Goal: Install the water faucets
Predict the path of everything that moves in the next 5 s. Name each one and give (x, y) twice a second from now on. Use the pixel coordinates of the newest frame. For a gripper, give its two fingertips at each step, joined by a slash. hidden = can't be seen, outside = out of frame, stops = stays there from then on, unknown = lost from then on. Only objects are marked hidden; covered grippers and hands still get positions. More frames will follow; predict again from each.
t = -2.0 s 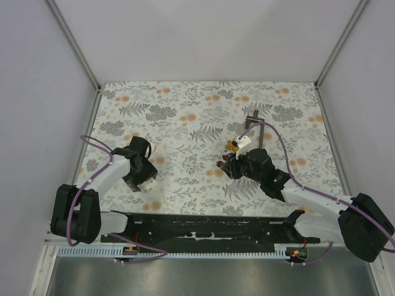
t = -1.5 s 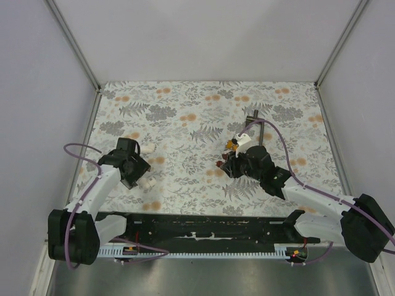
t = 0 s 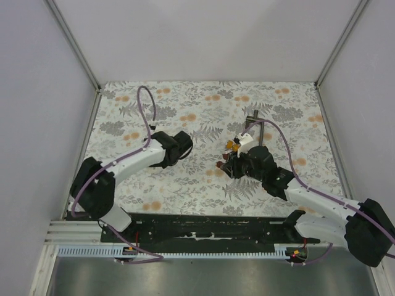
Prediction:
reddish-brown faucet: (225, 163) (227, 163) (229, 163) (232, 162) (236, 162) (238, 162) (237, 162) (236, 164) (234, 166) stops
robot's left gripper: (140, 161)/(147, 161) (144, 160)/(149, 161) (152, 161)/(157, 163) (157, 162)/(161, 164) (162, 161)/(172, 164) (162, 152)/(176, 156) (155, 160)/(175, 170) (166, 160)/(177, 179) (172, 165)/(179, 185) (167, 160)/(170, 180) (165, 160)/(167, 177)
robot's right gripper: (221, 167)/(226, 164) (224, 168)/(228, 165) (225, 167)/(230, 164) (229, 165)/(234, 163) (232, 166)/(237, 163) (233, 166)/(238, 163) (233, 168)/(238, 165) (231, 171)/(235, 168) (229, 172)/(234, 168) (227, 171)/(231, 168) (227, 172)/(231, 168)

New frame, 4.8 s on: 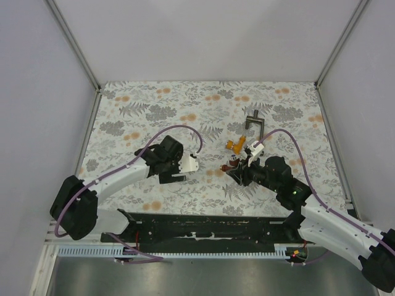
reddish-brown faucet: (232, 166) (233, 166) (233, 166) (233, 165) (233, 165) (233, 165) (230, 163) (225, 152) (227, 132) (227, 126) (223, 128)
robot's left gripper: (167, 158)/(169, 177) (168, 163)/(169, 175) (171, 166)/(173, 173) (168, 164)/(179, 175) (166, 166)/(173, 178) (167, 174)/(170, 181) (173, 170)/(177, 176) (192, 140)/(196, 145) (197, 128)/(198, 132) (193, 132)/(192, 137) (195, 138)/(194, 142)
robot's right gripper: (227, 172)/(231, 168) (227, 171)/(231, 168) (228, 172)/(232, 168) (228, 172)/(232, 168) (227, 171)/(231, 167) (227, 171)/(231, 167) (225, 169)/(229, 166) (216, 161)/(218, 156) (222, 133)/(223, 127) (219, 135)/(219, 127) (213, 137)/(212, 129)

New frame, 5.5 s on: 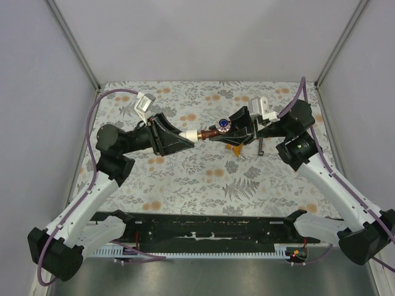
reddish-brown faucet: (218, 130) (218, 130) (218, 130) (218, 129) (216, 129) (214, 129) (209, 137) (204, 148) (203, 151) (202, 149) (198, 136)
white plastic elbow fitting: (188, 136) (189, 133) (189, 134) (189, 134) (188, 136) (186, 138) (182, 146) (180, 158) (180, 160) (180, 159) (177, 150)
robot's left gripper: (196, 140)/(194, 144) (195, 138)/(195, 140) (196, 139)/(195, 142) (196, 139)/(195, 142) (195, 137)/(195, 143) (192, 138)/(193, 146) (186, 143)/(189, 152) (181, 155)/(184, 164) (179, 155)/(183, 164) (180, 156)/(183, 164) (175, 147)/(180, 154)
robot's right gripper: (210, 137)/(209, 128) (210, 135)/(210, 126) (210, 136)/(210, 127) (209, 135)/(209, 127) (209, 135)/(209, 127) (206, 138)/(207, 132) (201, 143)/(202, 142) (197, 155)/(198, 157) (196, 155)/(198, 157) (196, 151)/(199, 155) (198, 149)/(205, 157)

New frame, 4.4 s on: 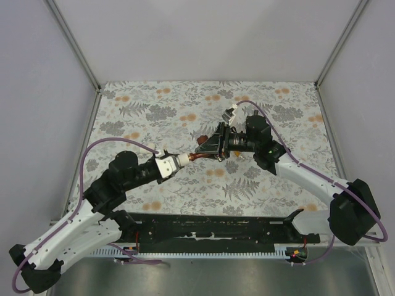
reddish-brown faucet: (203, 151) (198, 136) (198, 132) (204, 133) (208, 137) (207, 142) (206, 147) (204, 152) (201, 158) (201, 155) (215, 159)
white plastic elbow fitting: (181, 160) (177, 151) (178, 145) (181, 141) (182, 143) (180, 145) (179, 150) (178, 155) (177, 161) (179, 162) (191, 164)
robot's left gripper: (179, 155)/(183, 164) (176, 148)/(181, 156) (180, 148)/(185, 155) (184, 141)/(186, 146) (185, 145)/(184, 151) (184, 149)/(184, 154) (183, 150)/(184, 156) (176, 157)/(179, 166) (176, 162)/(179, 170) (177, 162)/(182, 170) (192, 166)/(194, 171)
robot's right gripper: (196, 151)/(199, 155) (196, 150)/(203, 158) (217, 143)/(227, 139) (225, 154)/(233, 131) (222, 155)/(224, 129) (210, 156)/(208, 133) (203, 147)/(203, 141) (198, 156)/(198, 156) (197, 159)/(199, 162) (218, 141)/(224, 136) (232, 162)/(239, 138)

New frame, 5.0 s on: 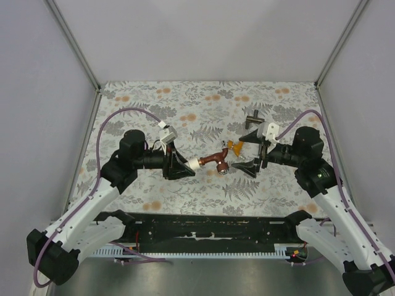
reddish-brown faucet: (216, 159) (219, 160) (212, 154) (210, 159) (209, 160) (209, 156) (208, 150) (207, 144) (207, 138) (209, 132) (207, 134)
white plastic elbow fitting: (192, 165) (193, 164) (188, 161) (187, 167) (186, 169) (185, 165) (185, 159) (184, 153) (185, 144) (185, 136) (185, 139)
robot's left gripper: (193, 167)/(195, 172) (195, 167)/(196, 172) (189, 163)/(191, 169) (186, 169)/(187, 176) (187, 170)/(188, 178) (187, 167)/(188, 175) (183, 159)/(186, 168) (173, 145)/(185, 164) (164, 141)/(182, 146) (168, 142)/(181, 134) (177, 137)/(184, 127)
robot's right gripper: (232, 164)/(239, 140) (228, 172)/(232, 148) (214, 165)/(219, 146) (212, 161)/(218, 143) (211, 166)/(211, 147) (210, 165)/(208, 152) (204, 157)/(204, 155) (203, 154)/(204, 152) (205, 144)/(206, 141) (205, 138)/(207, 133) (203, 140)/(205, 135)

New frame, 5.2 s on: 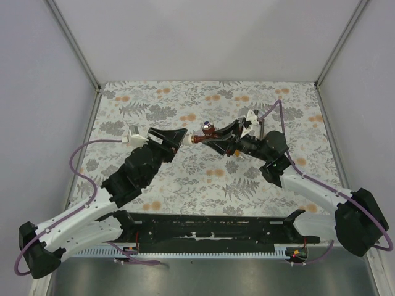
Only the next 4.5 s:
reddish-brown faucet: (206, 135) (207, 135) (206, 135) (204, 137) (201, 141) (197, 143) (199, 144) (201, 145) (202, 147) (198, 150)
white plastic elbow fitting: (185, 140) (185, 140) (184, 140) (181, 141) (176, 142) (170, 143) (172, 142) (175, 142) (176, 142) (173, 141)
robot's left gripper: (180, 141)/(185, 129) (181, 145)/(184, 132) (187, 137)/(187, 129) (184, 133)/(184, 129) (182, 132)/(187, 138) (173, 135)/(179, 141) (167, 138)/(169, 137) (178, 138)/(178, 136) (181, 138)/(181, 136) (176, 133)/(178, 133)
robot's right gripper: (203, 139)/(205, 134) (204, 138)/(206, 133) (202, 140)/(203, 135) (202, 139)/(203, 136) (200, 137)/(199, 138) (205, 134)/(204, 137) (214, 150)/(223, 131) (207, 161)/(210, 136) (201, 154)/(202, 143) (194, 147)/(195, 145)

